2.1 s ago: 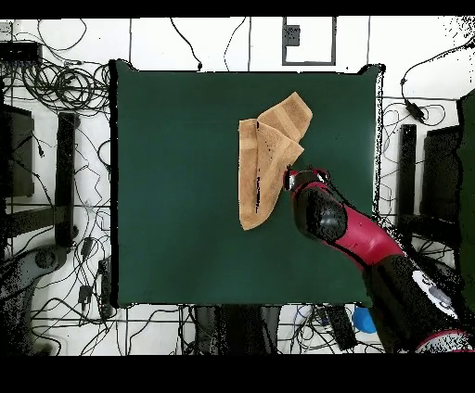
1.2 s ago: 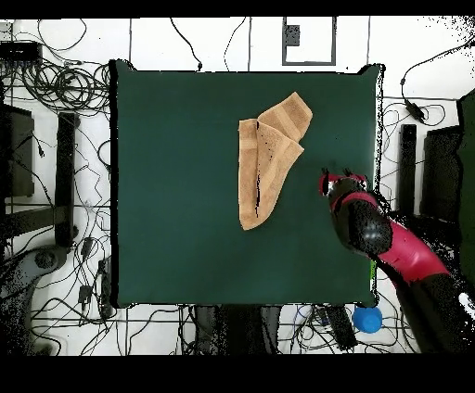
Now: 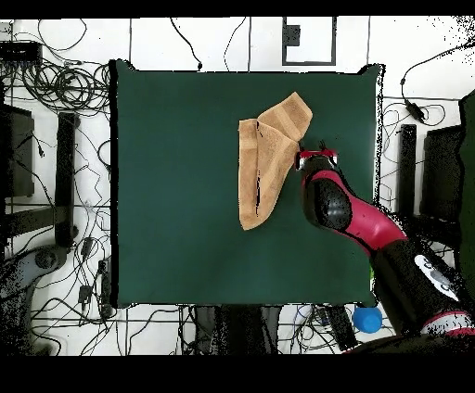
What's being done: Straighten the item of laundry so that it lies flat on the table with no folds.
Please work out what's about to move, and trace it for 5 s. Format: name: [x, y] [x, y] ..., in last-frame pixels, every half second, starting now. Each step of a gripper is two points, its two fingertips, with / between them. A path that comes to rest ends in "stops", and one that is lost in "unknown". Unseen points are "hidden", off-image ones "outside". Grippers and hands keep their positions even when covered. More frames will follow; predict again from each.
gripper: [303, 141]/[317, 141] [296, 133]/[311, 132] [277, 135]/[290, 135] [253, 148]/[265, 148] [243, 154]/[254, 154] [242, 156]/[252, 155] [244, 156]/[255, 155] [258, 155]/[270, 153] [269, 158]/[281, 157] [275, 157]/[286, 156] [276, 160]/[287, 159]

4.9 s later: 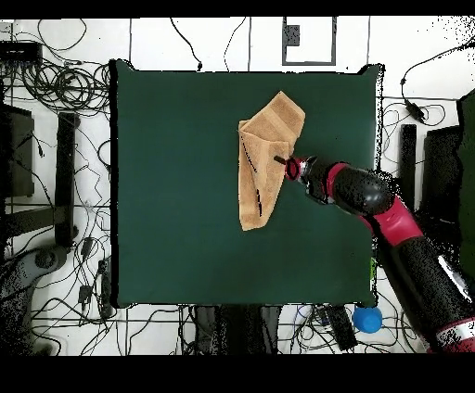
gripper: [277, 159]/[288, 158] [269, 164]/[279, 163] [267, 163]/[278, 162] [267, 163]/[278, 162] [271, 160]/[282, 159] [281, 152]/[292, 151] [290, 146]/[301, 145] [287, 147]/[299, 146] [281, 149]/[292, 148] [279, 148]/[291, 147] [279, 142]/[291, 141]

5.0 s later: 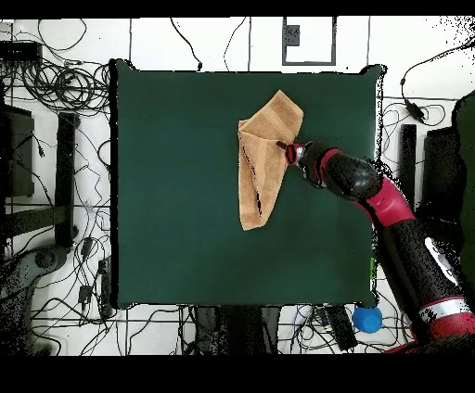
gripper: [279, 142]/[291, 141] [283, 140]/[295, 138] [285, 139]/[297, 137] [285, 138]/[298, 136] [286, 134]/[298, 133] [281, 131]/[294, 130] [273, 133]/[286, 131] [269, 134]/[281, 132] [261, 132]/[274, 130] [253, 136]/[265, 134] [247, 142]/[259, 140]

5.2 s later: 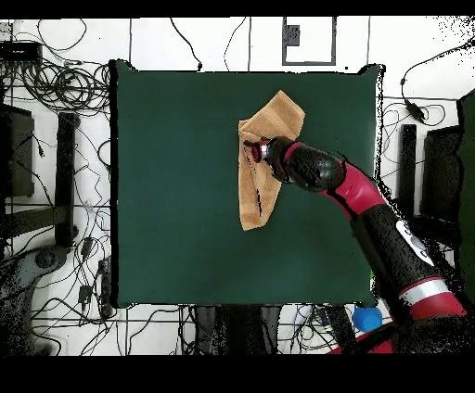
gripper: [247, 142]/[259, 140] [260, 143]/[272, 141] [270, 143]/[283, 141] [275, 139]/[287, 137] [277, 137]/[290, 135] [278, 138]/[290, 136] [276, 142]/[288, 139] [275, 142]/[288, 140] [274, 143]/[286, 141] [271, 146]/[283, 144] [272, 146]/[280, 144]

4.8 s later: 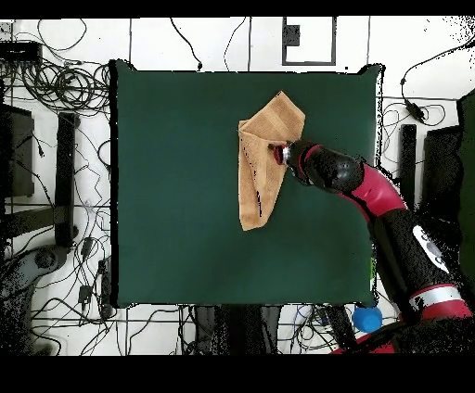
tan towel: [266, 154] [266, 154] [266, 155] [268, 157] [275, 163] [286, 170] [291, 172] [296, 172] [304, 173] stops
gripper: [271, 146]/[283, 144] [276, 145]/[276, 145] [275, 146]/[275, 146] [282, 155]/[282, 155] [315, 175]/[315, 175] [342, 195]/[342, 195] [343, 199]/[343, 199] [346, 199]/[346, 199] [364, 202]/[364, 202] [362, 198]/[379, 196] [370, 196]/[387, 196]

